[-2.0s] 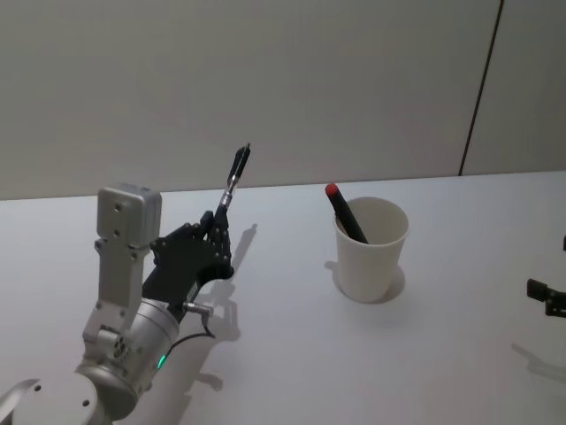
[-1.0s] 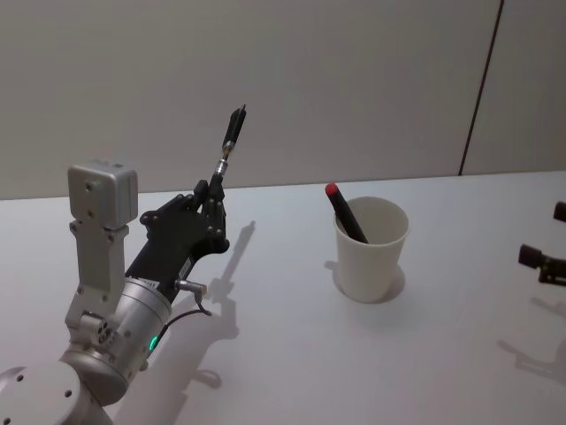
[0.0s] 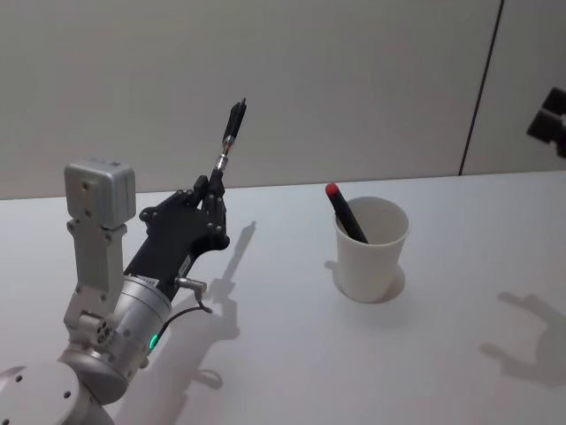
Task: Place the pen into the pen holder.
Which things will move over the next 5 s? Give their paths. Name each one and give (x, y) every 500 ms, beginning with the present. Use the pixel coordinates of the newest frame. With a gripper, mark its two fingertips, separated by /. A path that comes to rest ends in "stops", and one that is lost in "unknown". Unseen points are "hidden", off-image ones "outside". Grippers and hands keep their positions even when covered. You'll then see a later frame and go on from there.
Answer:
black ballpoint pen: (224, 156) (238, 141) (248, 134) (251, 132) stops
robot's left gripper: (208, 185)/(217, 187) (221, 173)/(230, 175) (230, 167)/(240, 170) stops
robot's right gripper: (534, 124)/(550, 97) (524, 104)/(536, 94) (499, 82)/(505, 96) (466, 51)/(462, 91) (435, 49)/(434, 89) (337, 64)/(352, 89) (274, 81)/(301, 98) (256, 69)/(282, 94) (249, 70)/(276, 100) (257, 68)/(284, 101) (247, 72)/(274, 107)

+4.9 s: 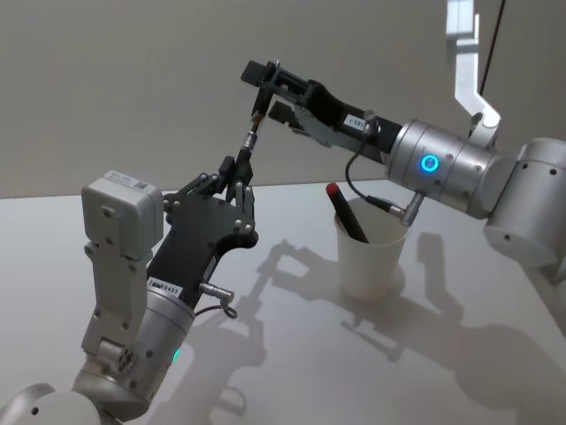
black ballpoint pen: (253, 131) (253, 131) (253, 131) (253, 131) (253, 131) (254, 132) (255, 133) (256, 128) (257, 124) (283, 79) (332, 43)
robot's left gripper: (234, 166)/(244, 169) (234, 166)/(244, 169) (234, 166)/(244, 169) (234, 166)/(244, 169) (234, 166)/(244, 169) (234, 166)/(244, 169) (234, 166)/(244, 169) (231, 163)/(248, 168) (216, 156)/(266, 171) (205, 154)/(276, 176) (205, 154)/(276, 176)
robot's right gripper: (248, 70)/(275, 105) (240, 79)/(268, 112) (231, 83)/(260, 116) (231, 85)/(256, 114) (238, 93)/(249, 107) (244, 98)/(248, 103) (244, 98)/(248, 103) (244, 99)/(248, 104) (245, 95)/(249, 100) (271, 42)/(276, 47) outside

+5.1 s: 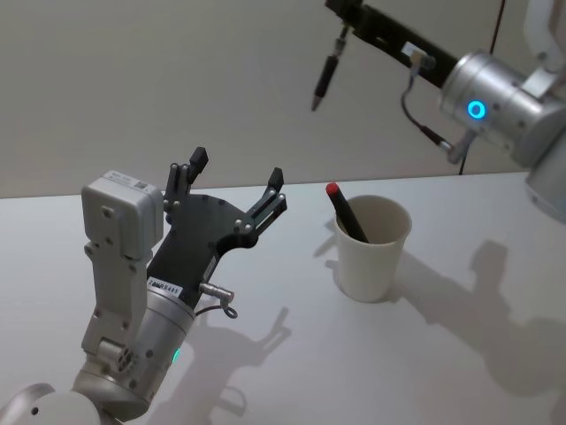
black ballpoint pen: (343, 36) (396, 73) (412, 90) (406, 114) (385, 144) (371, 166) (371, 190) (382, 230) stops
robot's right gripper: outside (386, 32)/(394, 31) (411, 48)/(420, 46) (392, 82)/(400, 79) (370, 112)/(378, 109) (355, 135)/(363, 132) (353, 151)/(361, 148) (342, 157)/(369, 148) (333, 153)/(384, 136) (380, 104)/(436, 89) (408, 83)/(466, 69)

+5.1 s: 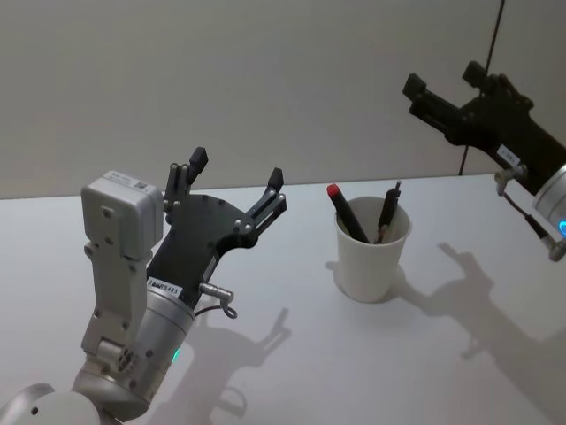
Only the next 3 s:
robot's left gripper: (205, 154)/(276, 176) (208, 154)/(279, 176) (226, 154)/(289, 179) (235, 150)/(292, 179) stops
robot's right gripper: (410, 81)/(468, 67) (415, 84)/(475, 70) (424, 125)/(484, 109) (433, 175)/(493, 157) (435, 196)/(496, 177) stops

